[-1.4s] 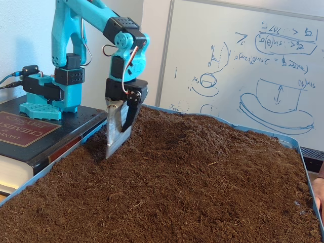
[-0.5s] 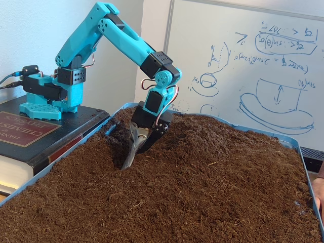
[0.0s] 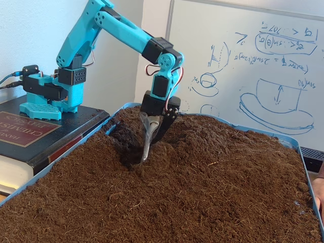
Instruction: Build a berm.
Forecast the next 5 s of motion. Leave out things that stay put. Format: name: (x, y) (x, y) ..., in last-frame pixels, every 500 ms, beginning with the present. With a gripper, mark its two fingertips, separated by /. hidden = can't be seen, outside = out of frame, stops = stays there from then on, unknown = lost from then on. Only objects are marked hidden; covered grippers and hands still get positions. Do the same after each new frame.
silver scoop blade: (149, 137) (135, 136) (121, 135) (130, 141) (162, 141) (171, 119) (144, 112) (129, 125) (143, 136) (164, 134) (170, 129)
black robot gripper: (153, 143)/(147, 141) (139, 141)/(134, 139) (126, 139)/(120, 137) (138, 144)/(130, 144) (172, 145)/(163, 145) (179, 123)/(171, 122) (149, 115)/(143, 115) (134, 129)/(128, 128) (150, 139)/(143, 139) (173, 138)/(165, 138) (178, 133)/(171, 133)

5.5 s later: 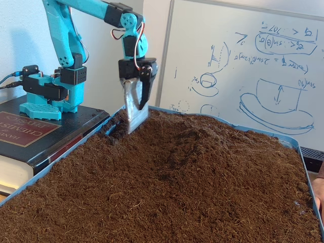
silver scoop blade: (136, 105) (135, 118) (148, 125) (161, 132) (171, 130) (177, 124) (184, 117) (148, 96) (86, 105) (74, 144) (78, 148)
black robot gripper: (140, 110)/(134, 109) (140, 121)/(134, 120) (154, 128)/(148, 128) (169, 136)/(162, 136) (179, 134)/(171, 134) (185, 127)/(177, 127) (190, 119)/(184, 120) (151, 101)/(146, 99) (91, 112)/(86, 110) (80, 148)/(75, 145) (88, 153)/(79, 151)

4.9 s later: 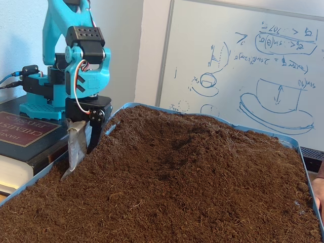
silver scoop blade: (77, 148) (79, 147) (76, 144) (78, 141) (92, 141) (95, 153) (104, 160) (113, 166) (121, 170) (140, 165) (171, 153)
black robot gripper: (88, 153)/(79, 151) (89, 153)/(80, 151) (85, 150)/(77, 147) (84, 147)/(79, 144) (97, 147)/(92, 144) (100, 159)/(94, 156) (113, 171)/(104, 166) (124, 177)/(114, 172) (135, 180)/(124, 176) (153, 170)/(141, 169) (184, 151)/(172, 154)

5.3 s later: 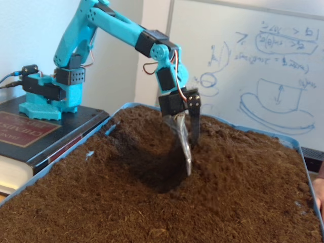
silver scoop blade: (182, 143) (189, 108) (143, 109) (116, 129) (118, 132) (128, 134) (126, 130) (119, 131) (131, 135) (154, 139) (170, 137)
black robot gripper: (196, 144)/(184, 146) (197, 114)/(190, 113) (147, 113)/(141, 112) (119, 133)/(114, 132) (122, 136)/(116, 134) (132, 138)/(126, 136) (130, 134)/(124, 132) (123, 134)/(117, 133) (137, 139)/(130, 138) (162, 143)/(154, 142) (180, 142)/(171, 141)

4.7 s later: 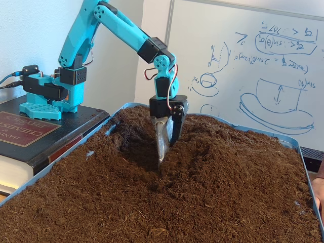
silver scoop blade: (163, 140) (176, 136) (153, 106) (142, 114) (135, 121) (143, 124) (151, 127) (165, 121) (168, 116) (152, 114) (138, 116)
black robot gripper: (172, 145)/(163, 143) (185, 141)/(176, 140) (157, 111)/(151, 109) (146, 118)/(141, 117) (140, 125)/(134, 124) (149, 129)/(143, 127) (158, 132)/(151, 130) (172, 125)/(165, 124) (174, 119)/(168, 118) (156, 118)/(151, 117) (143, 120)/(138, 119)

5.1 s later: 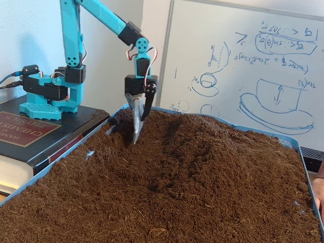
silver scoop blade: (136, 118) (136, 123) (143, 127) (154, 131) (164, 133) (171, 134) (176, 128) (188, 113) (200, 99) (231, 103) (265, 117)
black robot gripper: (142, 121)/(136, 120) (143, 126)/(137, 126) (150, 130)/(143, 130) (160, 134)/(153, 135) (174, 136)/(165, 137) (182, 137)/(172, 138) (186, 131)/(177, 132) (196, 117)/(189, 117) (207, 101)/(200, 102) (239, 101)/(232, 104) (274, 113)/(266, 117)

